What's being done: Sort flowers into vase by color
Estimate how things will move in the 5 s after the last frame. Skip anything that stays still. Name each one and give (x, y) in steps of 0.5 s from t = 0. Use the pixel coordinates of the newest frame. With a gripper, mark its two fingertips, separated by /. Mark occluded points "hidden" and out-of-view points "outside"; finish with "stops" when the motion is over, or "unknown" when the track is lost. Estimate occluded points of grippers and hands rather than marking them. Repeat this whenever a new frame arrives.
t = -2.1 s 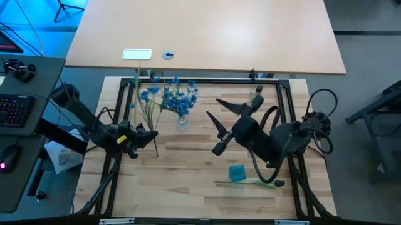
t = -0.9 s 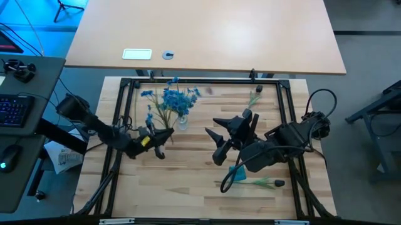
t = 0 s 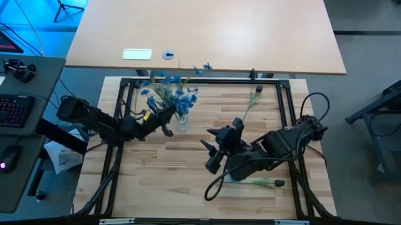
long-stemmed blue flower bunch: (170, 91) (174, 89) (174, 88) (174, 85) (168, 85) (163, 84) (161, 82) (160, 82) (157, 82) (155, 90) (157, 101)
robot's left gripper: (176, 107)/(176, 107) (180, 106)/(180, 106) (178, 103)/(178, 103) (177, 101)/(177, 101) (174, 101)/(174, 101) (170, 104)/(170, 104) (171, 104)/(171, 104) (170, 102)/(170, 102) (168, 105)/(168, 105) (157, 115)/(157, 115) (163, 130)/(163, 130)
robot's right gripper: (201, 139)/(207, 130) (200, 141)/(206, 132) (200, 141)/(206, 132) (199, 141)/(205, 132) (205, 140)/(210, 135) (194, 146)/(194, 146) (197, 121)/(197, 121) (188, 112)/(188, 112) (188, 113)/(188, 113) (190, 135)/(190, 135) (192, 140)/(192, 140)

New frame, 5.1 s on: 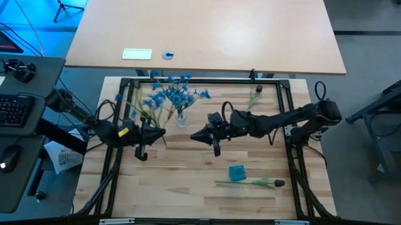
long-stemmed blue flower bunch: (158, 103) (171, 101) (181, 103) (181, 101) (181, 99) (181, 98) (177, 94) stops
robot's left gripper: (166, 131)/(166, 131) (178, 126)/(178, 126) (185, 127)/(185, 127) (186, 125)/(186, 125) (187, 124)/(187, 124) (187, 123)/(187, 123) (183, 118)/(183, 121) (178, 115)/(178, 123) (184, 123)/(183, 131) (180, 122)/(178, 130) (185, 124)/(184, 132)
robot's right gripper: (191, 138)/(191, 138) (187, 132)/(186, 127) (184, 137)/(184, 126) (182, 134)/(182, 126) (181, 131)/(182, 125) (182, 129)/(182, 129) (182, 129)/(182, 129) (181, 125)/(181, 125) (182, 130)/(182, 130) stops

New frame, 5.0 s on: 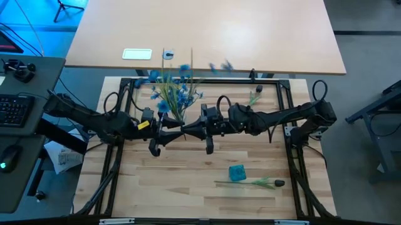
long-stemmed blue flower bunch: (177, 93) (177, 93) (175, 93) (169, 89) (147, 87) (146, 81) (154, 80) (164, 80) (169, 78) (171, 78) (176, 81)
compact blue flower bunch: (181, 99) (181, 99) (181, 99) (181, 99) (181, 99) (181, 99) (181, 99) (183, 99) (185, 100) (187, 101) (189, 102)
robot's left gripper: (185, 124)/(184, 132) (184, 124)/(184, 128) (183, 125)/(183, 125) (170, 119)/(170, 119) (161, 115)/(161, 115) (163, 107)/(163, 107) (171, 105)/(171, 105) (175, 103)/(175, 103) (178, 101)/(178, 101) (178, 102)/(178, 102) (183, 104)/(183, 104)
robot's right gripper: (182, 130)/(182, 130) (182, 129)/(182, 129) (182, 130)/(182, 128) (191, 126)/(192, 114) (192, 121)/(194, 111) (192, 117)/(195, 108) stops

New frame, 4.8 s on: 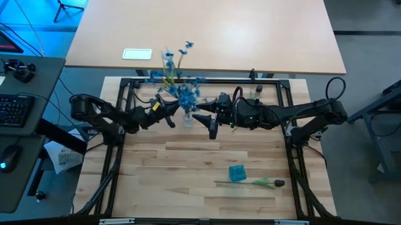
long-stemmed blue flower bunch: (174, 77) (180, 86) (179, 91) (177, 96) (175, 96) (174, 97) (174, 98) (175, 97) (178, 97) (182, 99) (182, 99)
robot's left gripper: (182, 101)/(182, 101) (185, 108)/(185, 108) (186, 112)/(186, 112) (186, 112)/(186, 114) (184, 110)/(186, 115) (183, 110)/(185, 116) (182, 111)/(183, 115) (182, 110)/(182, 111) (185, 113)/(185, 113) (186, 117)/(186, 117) (187, 115)/(187, 116)

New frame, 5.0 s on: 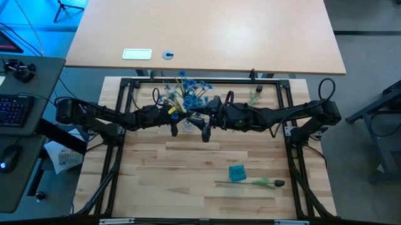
black tulip with bare stem: (136, 105) (136, 105) (136, 105) (136, 105) (136, 105) (136, 105) (136, 105) (137, 104) (137, 97) (133, 83) (150, 90)
robot's left gripper: (187, 115)/(187, 116) (182, 109)/(184, 115) (170, 108)/(173, 114) (151, 95)/(154, 101) (137, 98)/(144, 102) (133, 102)/(140, 103) (131, 102)/(138, 103) (132, 107)/(139, 106) (141, 109)/(141, 109) (137, 87)/(137, 87) (146, 79)/(146, 79)
robot's right gripper: (187, 119)/(191, 110) (187, 118)/(190, 109) (194, 109)/(198, 99) (205, 114)/(209, 105) (210, 118)/(214, 110) (210, 121)/(214, 112) (211, 116)/(215, 108) (211, 111)/(216, 104) (216, 117)/(220, 108) (231, 103)/(236, 94) (231, 101)/(236, 92)

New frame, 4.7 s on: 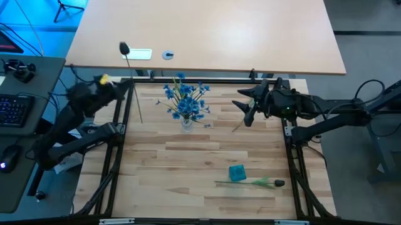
black tulip with bare stem: (132, 77) (162, 98) (192, 120) (203, 131) (202, 133) (204, 133) (218, 135) (238, 142) (247, 143) (249, 143) (246, 146)
robot's left gripper: (134, 79)/(134, 79) (162, 91)/(162, 91) (193, 126)/(193, 126) (203, 133)/(203, 133) (203, 138)/(203, 138) (203, 134)/(203, 134) (192, 119)/(193, 124) (188, 127)/(190, 133) (191, 127)/(194, 133) stops
robot's right gripper: (232, 101)/(237, 92) (231, 101)/(236, 92) (228, 118)/(229, 107) (210, 136)/(208, 125) (199, 136)/(199, 127) (200, 135)/(200, 134) (218, 131)/(218, 131) (239, 146)/(239, 146) (244, 144)/(244, 144) (249, 145)/(249, 145) (245, 148)/(245, 148)

